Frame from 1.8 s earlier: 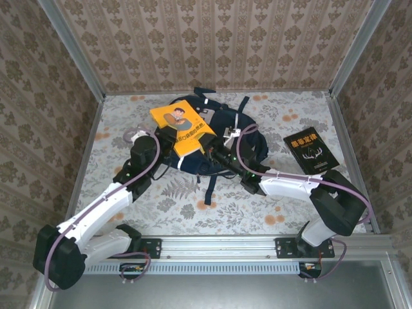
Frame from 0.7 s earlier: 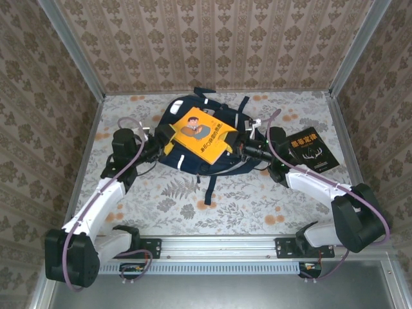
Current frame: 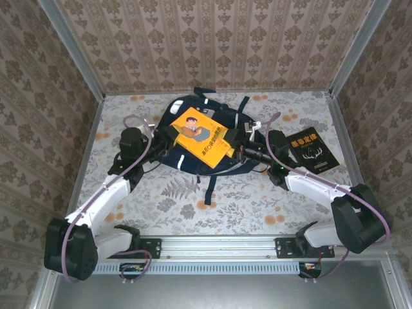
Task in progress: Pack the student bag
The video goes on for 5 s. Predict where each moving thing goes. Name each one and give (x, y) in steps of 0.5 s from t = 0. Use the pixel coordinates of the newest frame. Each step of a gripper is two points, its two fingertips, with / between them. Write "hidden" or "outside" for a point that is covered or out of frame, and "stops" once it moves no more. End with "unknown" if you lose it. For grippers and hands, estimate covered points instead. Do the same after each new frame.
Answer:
yellow illustrated book: (202, 137) (200, 135) (200, 135) (238, 134) (285, 147) (288, 152) (284, 151) (279, 151) (261, 149) (225, 148) (199, 145)
navy backpack: (208, 138) (208, 138) (208, 138) (208, 138) (208, 138) (208, 138) (207, 136) (205, 135) (203, 138) (202, 139) (200, 135)
robot's left gripper: (180, 131)/(181, 129) (177, 134)/(177, 132) (176, 133)/(176, 131) (182, 129)/(190, 121) (229, 125)/(239, 124) (233, 130)/(242, 129) (238, 133)/(238, 133) (231, 116)/(231, 116) (214, 114)/(214, 114) (213, 113)/(213, 113) (210, 106)/(210, 106)
robot's right gripper: (218, 136)/(219, 144) (215, 134)/(216, 142) (213, 138)/(214, 139) (256, 134)/(258, 136) (295, 154)/(297, 156) (296, 159)/(299, 160) (295, 160)/(297, 162) (297, 159)/(300, 161) (269, 151)/(271, 152) (238, 150)/(240, 151) (199, 135)/(207, 141)

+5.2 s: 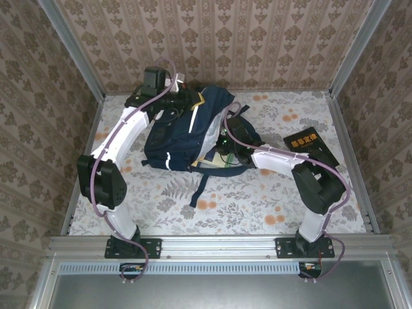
black book with antlers: (311, 152) (311, 152) (311, 152) (311, 152) (291, 164) (274, 166) (268, 165) (267, 154) (257, 135) (246, 126) (244, 117)
navy backpack: (198, 133) (200, 135) (202, 141) stops
robot's left gripper: (204, 101)/(204, 101) (204, 104)/(204, 104) (220, 126)/(223, 124) (204, 127)/(214, 124) (206, 126)/(214, 124) (211, 132)/(219, 130) (215, 136)/(222, 135) (216, 131)/(225, 129) (226, 125)/(235, 120) (234, 121)/(236, 119) (231, 111)/(232, 109)
robot's right gripper: (199, 135)/(210, 142) (231, 136)/(247, 142) (296, 129)/(316, 143) (313, 126)/(331, 138) (295, 145)/(310, 159) (277, 161)/(286, 173) (275, 154)/(279, 158) (286, 149)/(287, 150) (261, 128)/(262, 129) (255, 117)/(255, 118) (251, 120)/(259, 135)

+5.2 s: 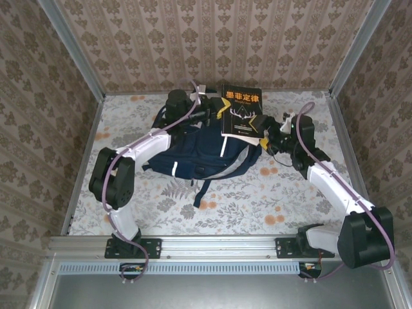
black book with antlers: (242, 113) (233, 100) (261, 108) (285, 119) (289, 138) (284, 140) (281, 143) (280, 144) (277, 144) (238, 147) hidden
robot's left gripper: (229, 107)/(229, 105) (220, 98)/(220, 96) (219, 102)/(219, 100) (223, 113)/(230, 107) (229, 136)/(238, 133) (223, 134)/(232, 131) (224, 138)/(233, 136) (233, 137)/(233, 137) (221, 119)/(221, 119) (206, 113)/(206, 113) (201, 114)/(201, 114)
robot's right gripper: (250, 122)/(258, 138) (242, 118)/(241, 136) (241, 114)/(241, 115) (290, 131)/(291, 133) (289, 148)/(290, 150) (285, 150)/(286, 153) (282, 152)/(283, 154) (281, 153)/(282, 155) (282, 153)/(284, 155) (239, 152)/(241, 154) (199, 136)/(204, 141)

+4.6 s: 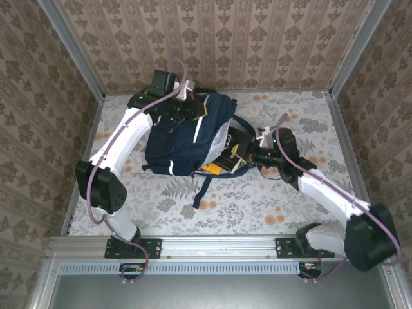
yellow illustrated book: (205, 148) (202, 151) (201, 153) (202, 155) (202, 156) (202, 156) (204, 156) (210, 158) (210, 158) (208, 154) (208, 151)
robot's left gripper: (207, 113)/(207, 113) (199, 115)/(199, 115) (201, 114)/(201, 114) (219, 125)/(219, 125) (220, 125)/(220, 125) (218, 124)/(218, 124) (208, 117)/(208, 117) (205, 116)/(205, 116) (205, 112)/(205, 112) (219, 120)/(219, 120) (214, 115)/(214, 115)
robot's right gripper: (233, 150)/(234, 152) (197, 136)/(204, 143) (235, 134)/(243, 139) (234, 136)/(240, 141) (228, 143)/(235, 148) (230, 145)/(231, 146) (233, 147)/(233, 147) (239, 147)/(239, 147) (244, 146)/(254, 146) (219, 181)/(230, 177) (189, 185)/(199, 182)

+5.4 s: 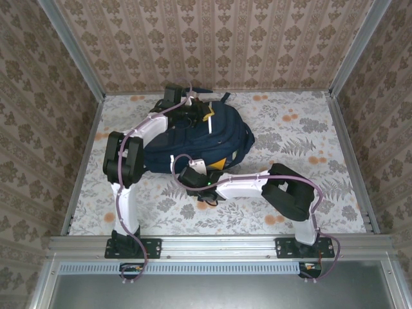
navy backpack: (196, 138) (196, 137) (196, 137) (196, 137) (196, 137) (196, 137) (196, 137) (196, 136) (197, 135) (200, 134) (212, 133)
robot's left gripper: (213, 113)/(213, 113) (212, 114)/(212, 114) (179, 121)/(185, 113) (156, 148)/(163, 138) (155, 156)/(161, 146) (150, 173)/(158, 159) (152, 180)/(159, 167) (156, 168)/(156, 168) (153, 166)/(153, 166) (152, 156)/(153, 155) (152, 140)/(159, 132)
robot's right gripper: (191, 183)/(201, 181) (195, 174)/(195, 173) (206, 173)/(207, 173) (191, 180)/(200, 177) (192, 173)/(195, 173) (196, 172)/(196, 172) (195, 173)/(196, 173) (201, 173)/(202, 173) (223, 170)/(223, 170) (236, 167)/(236, 166) (202, 178)/(202, 178)

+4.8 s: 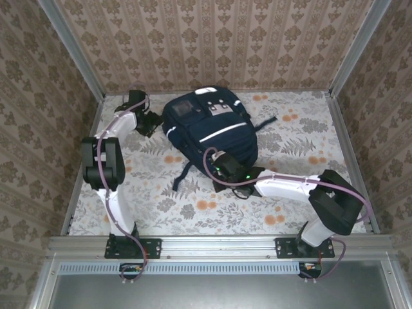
navy backpack: (211, 132) (214, 133) (216, 135) (216, 136) (216, 136) (214, 137) (213, 139) (211, 139) (208, 140) stops
robot's left gripper: (154, 131)/(161, 124) (163, 173)/(170, 162) (182, 167)/(186, 158) (183, 158)/(183, 158) (179, 158)/(179, 158) (168, 159)/(172, 152) (179, 174)/(185, 166) (189, 178)/(192, 174) (167, 172)/(169, 170) (164, 179)/(171, 170) (174, 179)/(179, 172)
robot's right gripper: (215, 177)/(216, 177) (197, 179)/(197, 179) (192, 179)/(192, 179) (193, 178)/(194, 178) (211, 179)/(211, 179) (222, 181)/(222, 181) (214, 184)/(215, 184) (213, 184)/(214, 183) (205, 182)/(205, 182) (197, 184)/(198, 183) (194, 185)/(194, 185)

